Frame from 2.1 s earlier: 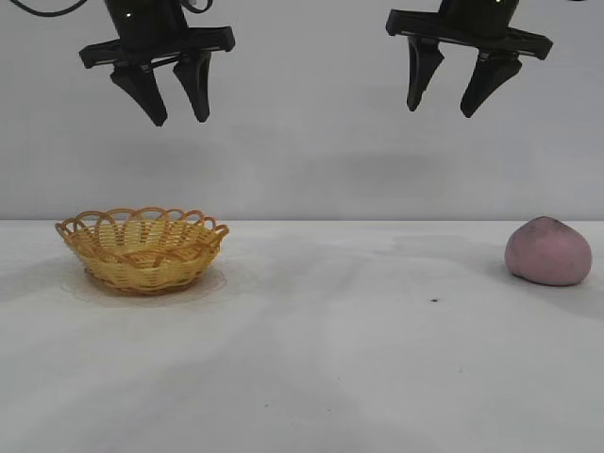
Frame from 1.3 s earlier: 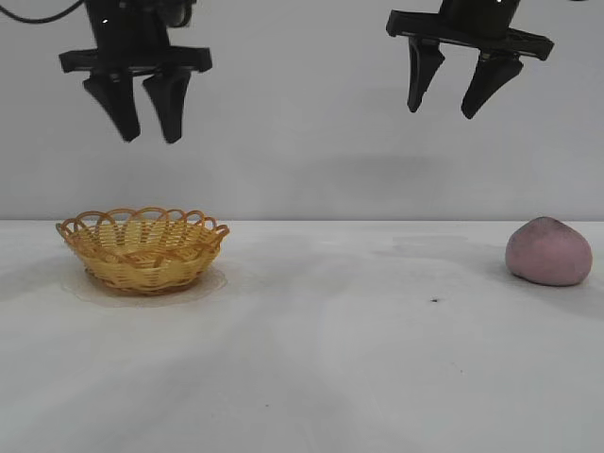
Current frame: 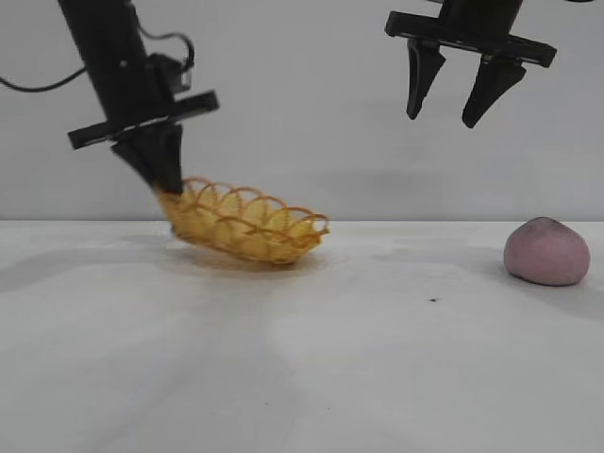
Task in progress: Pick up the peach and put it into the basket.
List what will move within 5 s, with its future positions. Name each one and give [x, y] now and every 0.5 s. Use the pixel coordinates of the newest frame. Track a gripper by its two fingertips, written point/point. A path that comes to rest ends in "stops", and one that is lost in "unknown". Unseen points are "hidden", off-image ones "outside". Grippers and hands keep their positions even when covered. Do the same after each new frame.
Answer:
yellow wicker basket: [241, 224] [259, 184] [244, 217] [237, 250] [235, 266] stops
pink peach: [547, 252] [543, 252] [534, 250] [523, 248] stops
robot's left gripper: [178, 212]/[178, 212] [190, 165]/[190, 165] [161, 214]/[161, 214] [147, 262]/[147, 262] [115, 293]/[171, 263] [10, 184]/[56, 180] outside/[10, 167] outside stops
robot's right gripper: [417, 128]/[454, 134] [417, 128]/[454, 135] [418, 130]/[455, 136] [418, 130]/[455, 137] [418, 132]/[456, 138] [431, 139]/[469, 145] [447, 146]/[487, 150] [442, 143]/[481, 147] [438, 141]/[477, 145] stops

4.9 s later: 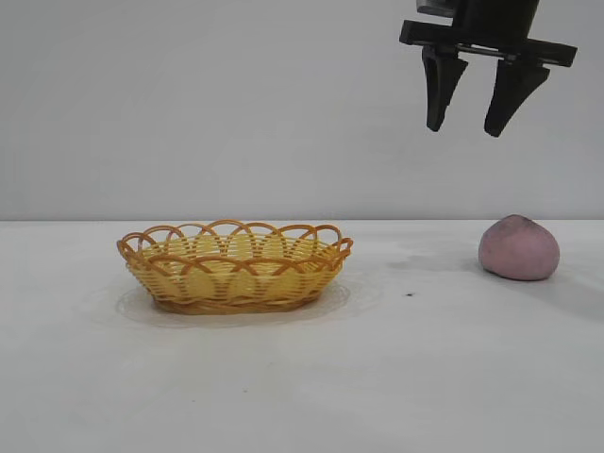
pink peach: [519, 247] [519, 247] [519, 247] [415, 178] [254, 219] [225, 252] stops
robot's right gripper: [438, 140]/[476, 144] [452, 144]/[491, 147] [487, 240]/[527, 238] [404, 156]/[404, 156] [246, 215]/[246, 215] [218, 228]/[263, 231] [436, 178]/[478, 182] [552, 200]/[600, 205] outside outside outside

